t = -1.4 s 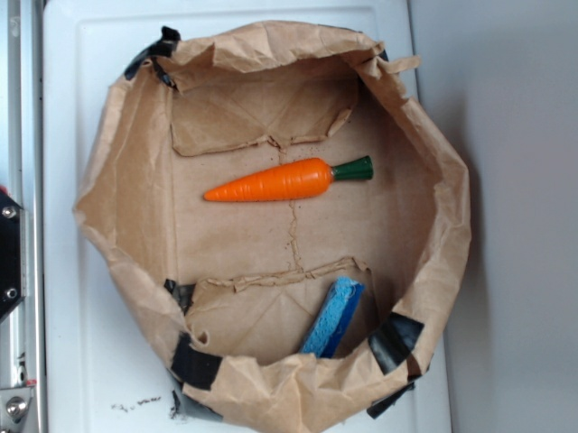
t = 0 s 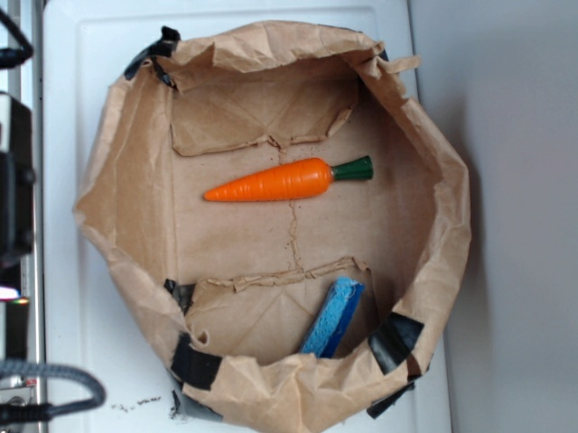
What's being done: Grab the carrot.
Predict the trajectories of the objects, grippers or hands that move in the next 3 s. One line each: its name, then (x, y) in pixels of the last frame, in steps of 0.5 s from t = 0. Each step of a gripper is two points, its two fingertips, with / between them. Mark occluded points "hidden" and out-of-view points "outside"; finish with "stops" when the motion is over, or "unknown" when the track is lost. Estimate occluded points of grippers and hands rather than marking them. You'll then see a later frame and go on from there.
black robot gripper: outside outside outside (290, 246)/(292, 132) (285, 239)/(287, 136) (298, 217)/(297, 148) (313, 195)/(310, 155)

